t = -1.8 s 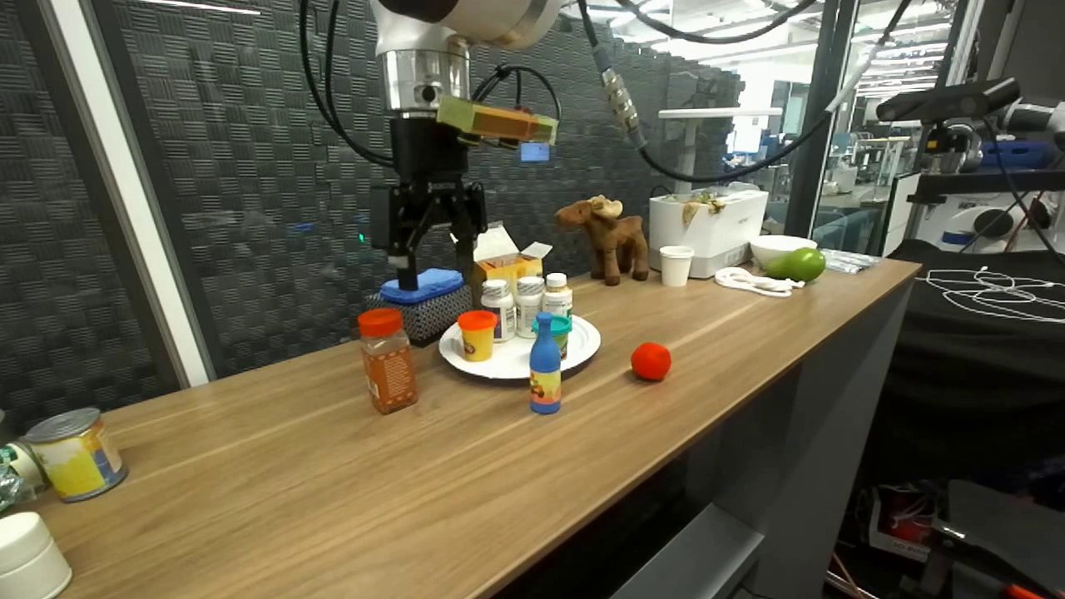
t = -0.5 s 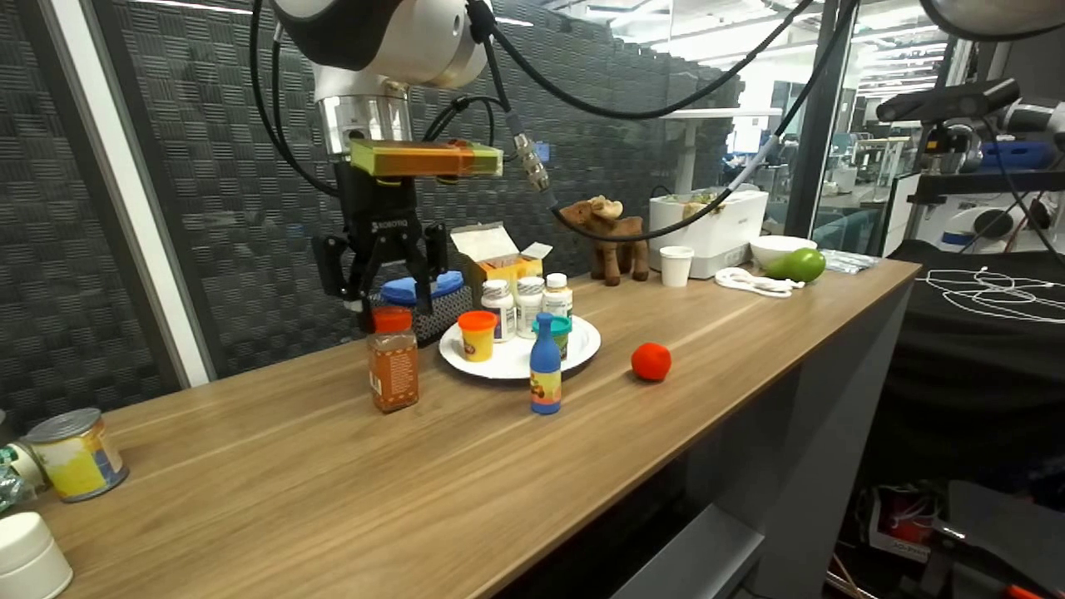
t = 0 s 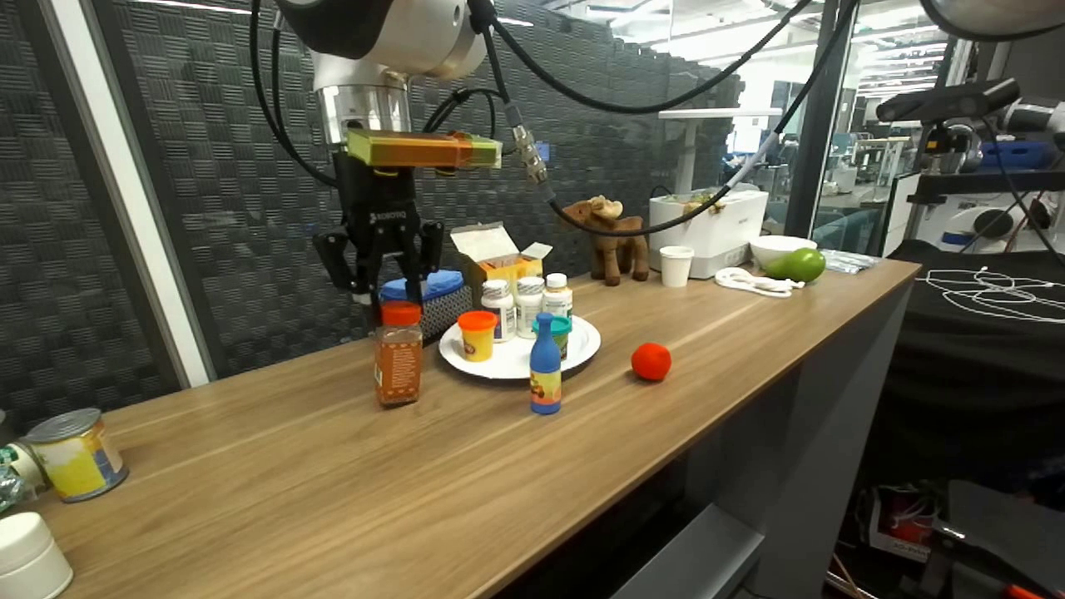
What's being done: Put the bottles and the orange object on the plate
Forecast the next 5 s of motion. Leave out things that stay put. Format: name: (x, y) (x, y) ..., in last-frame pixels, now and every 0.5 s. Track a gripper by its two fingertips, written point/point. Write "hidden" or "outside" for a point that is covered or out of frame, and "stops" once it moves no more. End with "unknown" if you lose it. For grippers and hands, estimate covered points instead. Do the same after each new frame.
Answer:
spice jar with red lid: (398, 354) (411, 317) (439, 276) (467, 277) (494, 277) (513, 279) (519, 291) (525, 308) (522, 313) stops
gripper: (416, 313)/(380, 324) (428, 277)/(394, 288) (455, 238)/(423, 248) (491, 224)/(462, 234) (516, 227)/(488, 237) (523, 244)/(497, 256) (531, 254)/(507, 267) (537, 274)/(515, 287) (536, 278)/(509, 293) (541, 262)/(500, 283) (550, 220)/(504, 236)

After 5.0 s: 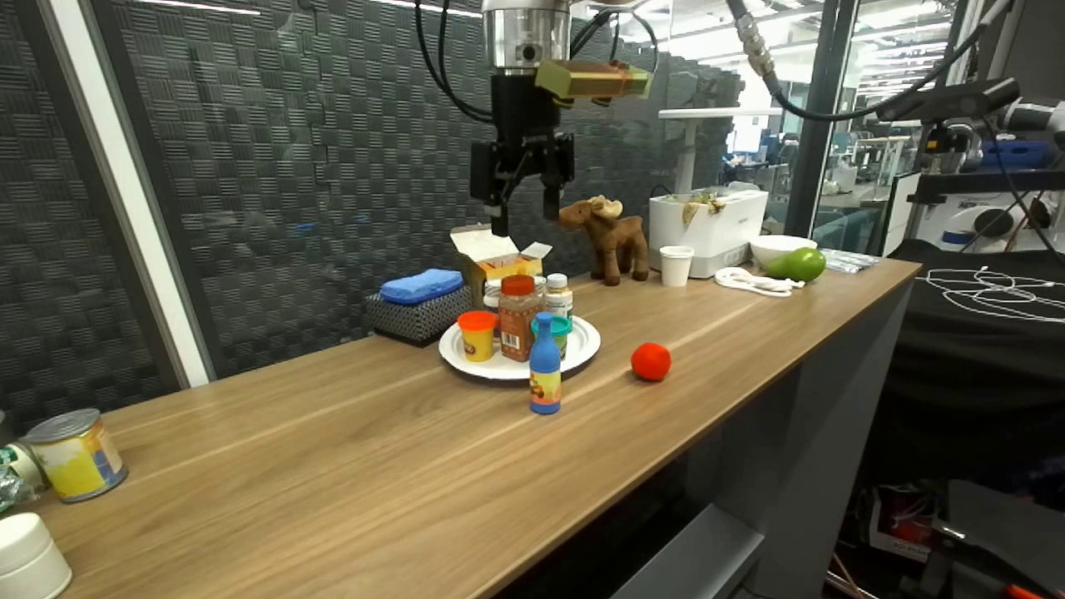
orange-red toy fruit: (651, 361) (651, 361) (651, 361) (651, 361) (651, 361) (652, 361) (641, 344) (627, 327) (600, 313) (583, 323) (574, 333)
gripper: (550, 220)/(504, 236) (623, 242)/(576, 261) (660, 285)/(619, 306) (679, 313)/(642, 330) (671, 342)/(636, 354) (669, 364)/(644, 375) (667, 365)/(649, 375) (642, 332)/(624, 343) (614, 319)/(595, 328) (598, 330)/(578, 339) (600, 328)/(570, 341)

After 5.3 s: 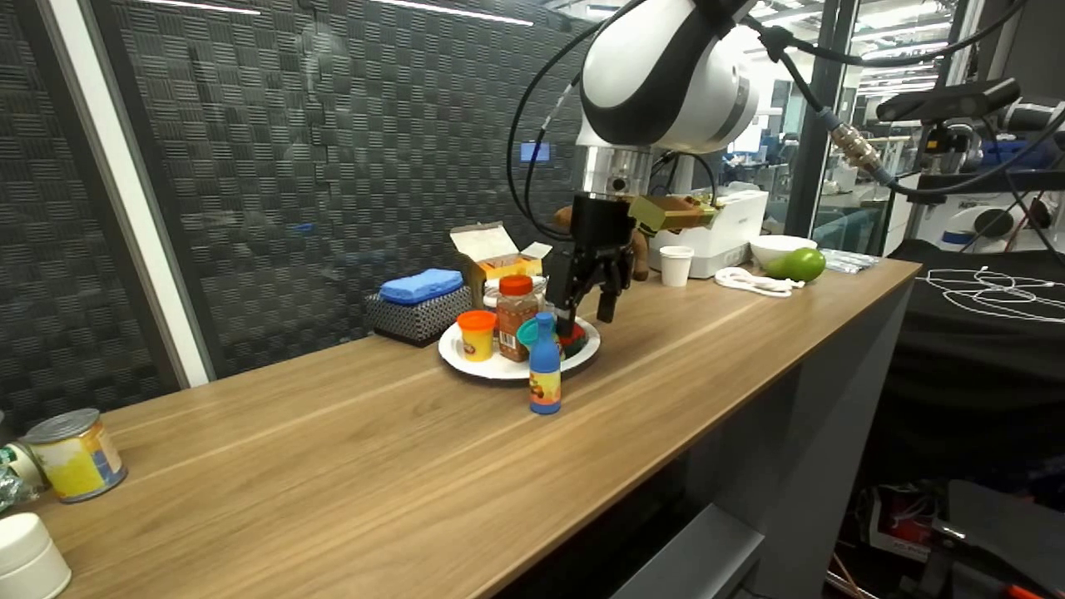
blue bottle with yellow label: (544, 368) (544, 368) (544, 368) (544, 368) (544, 368) (544, 368) (544, 368) (544, 368) (544, 368) (538, 353) (524, 322)
gripper: (603, 322)/(566, 337) (601, 307)/(565, 321) (601, 287)/(562, 298) (611, 256)/(555, 264) (596, 248)/(525, 259) (593, 276)/(524, 303) (586, 286)/(519, 314) (574, 301)/(503, 322) (565, 325)/(522, 335) (555, 333)/(539, 337) (537, 302)/(522, 306)

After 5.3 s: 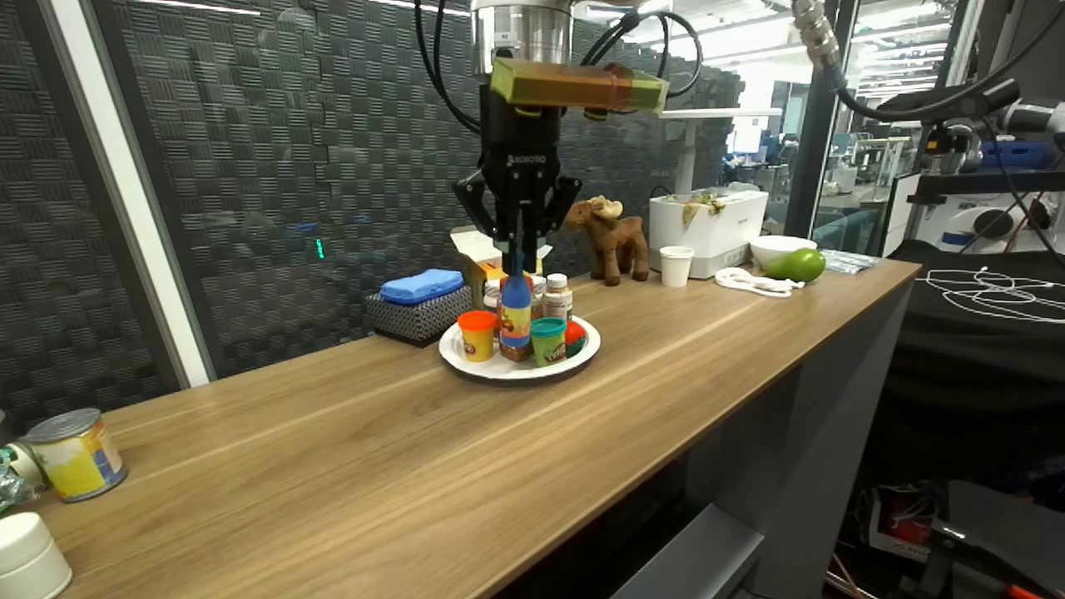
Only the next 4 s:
blue bottle with yellow label: (514, 301) (507, 308) (502, 317) (501, 329) stops
gripper: (528, 270)/(513, 273) (524, 270)/(510, 272) (512, 286)/(498, 288) (512, 303)/(499, 306) (516, 303)/(495, 308) (528, 288)/(472, 299) (546, 236)/(480, 246) (571, 205)/(503, 212) (571, 211)/(503, 218)

